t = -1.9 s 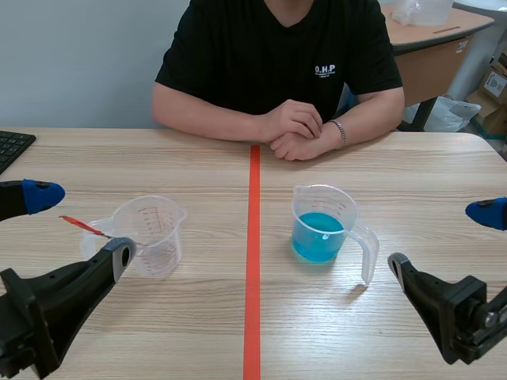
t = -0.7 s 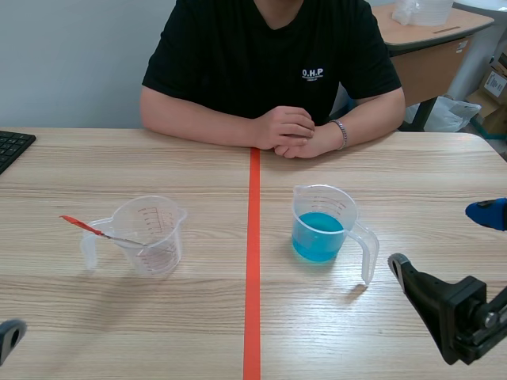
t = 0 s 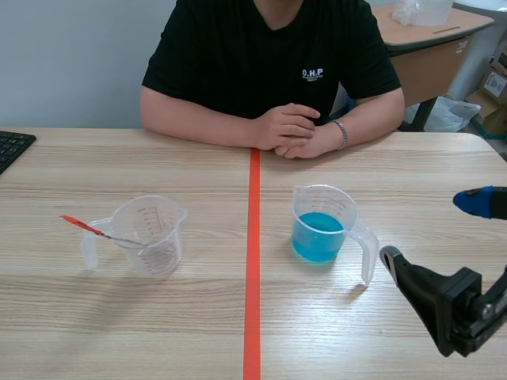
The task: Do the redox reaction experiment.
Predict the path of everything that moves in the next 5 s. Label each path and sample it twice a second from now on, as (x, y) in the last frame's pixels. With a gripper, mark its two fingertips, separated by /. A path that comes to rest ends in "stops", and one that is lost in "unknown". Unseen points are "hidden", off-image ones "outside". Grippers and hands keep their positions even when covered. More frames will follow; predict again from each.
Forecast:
metal plate with red tab: (124, 241) (124, 241) (124, 241) (124, 241) (124, 241) (124, 241) (128, 234) (131, 218) (135, 199) (183, 176) (252, 152)
robot's right gripper: (388, 253)/(455, 204) (314, 231)/(372, 170) (183, 258)/(236, 169) (119, 267)/(166, 181) (65, 252)/(111, 169) (63, 232)/(95, 175) (76, 209)/(84, 195) (106, 177)/(107, 175) (102, 149)/(103, 147) (87, 85)/(88, 83) (169, 37)/(171, 35)

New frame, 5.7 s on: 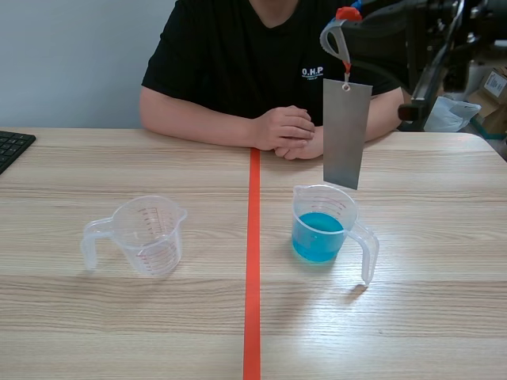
robot's left gripper: outside outside outside outside outside (123, 171)/(123, 171) (204, 152)/(204, 152) (258, 164)/(258, 164) (280, 175)/(280, 175) (295, 177)/(295, 177) (304, 175)/(304, 175)
robot's right gripper: (330, 40)/(331, 38) (342, 37)/(343, 35) (337, 47)/(338, 45) stops

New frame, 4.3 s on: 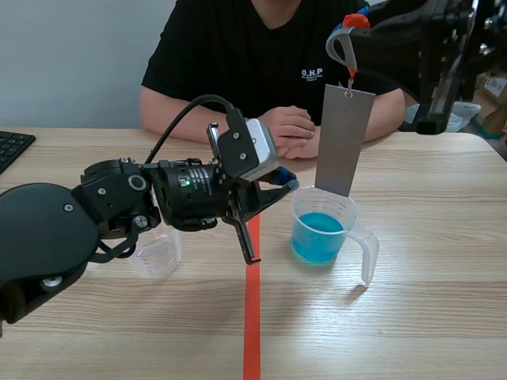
metal plate with red tab: (345, 127) (345, 127) (345, 127) (345, 127) (345, 127) (345, 127) (344, 126) (342, 134) (336, 158) (329, 182) (325, 200)
robot's left gripper: (292, 179)/(292, 179) (304, 175)/(304, 175) (303, 174)/(303, 174) (303, 174)/(303, 174) (250, 174)/(250, 174) (96, 180)/(96, 180) outside outside outside stops
robot's right gripper: (337, 46)/(338, 45) (337, 46)/(338, 45) (337, 46)/(338, 45) (337, 46)/(338, 45) (337, 46)/(338, 45) (337, 47)/(338, 45) (339, 39)/(340, 37) (338, 54)/(339, 52) (330, 79)/(331, 78) (320, 116)/(321, 115) (318, 152)/(319, 151)

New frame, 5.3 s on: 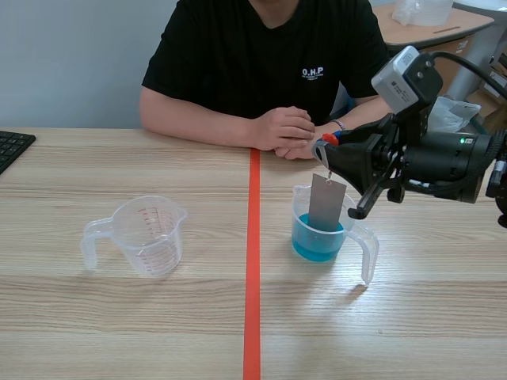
metal plate with red tab: (326, 204) (326, 204) (330, 197) (333, 190) (339, 173) (349, 139) (357, 115) (358, 111) (359, 107) stops
robot's left gripper: outside outside outside outside outside outside outside outside outside (70, 203)/(70, 203) (202, 183)/(202, 183)
robot's right gripper: (318, 152)/(319, 151) (318, 153)/(319, 152) (318, 153)/(319, 152) (321, 151)/(322, 149) (328, 107)/(329, 105) (347, 54)/(348, 52) (362, 12)/(363, 10) stops

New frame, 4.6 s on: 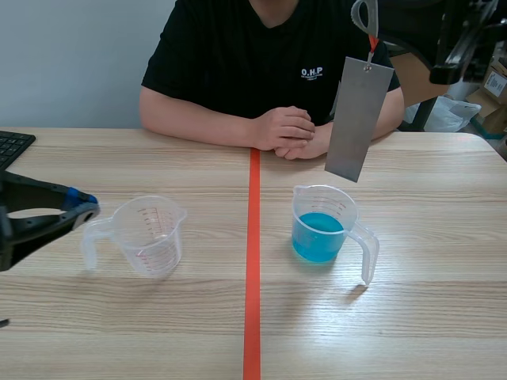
robot's left gripper: (98, 203)/(98, 203) (212, 181)/(212, 181) (251, 190)/(251, 190) (286, 179)/(286, 179) (304, 166)/(304, 166) (305, 160)/(305, 160) (305, 161)/(305, 161) (305, 161)/(305, 161) (278, 169)/(278, 169) (160, 192)/(160, 192) (16, 315)/(16, 315)

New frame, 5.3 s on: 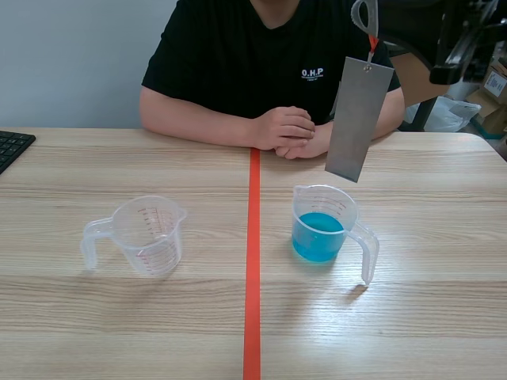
metal plate with red tab: (359, 107) (359, 107) (350, 124) (342, 141) (332, 167) (327, 194) (326, 200) (326, 200) (327, 198) (333, 176) (341, 141)
robot's right gripper: (362, 12)/(363, 11) (362, 12)/(363, 10) (352, 17)/(353, 15) (340, 63)/(341, 62) (330, 105)/(331, 104) (311, 147)/(312, 146) (312, 147)/(313, 146) (312, 147)/(313, 146) (311, 147)/(312, 146) (320, 118)/(321, 117) (330, 57)/(331, 55)

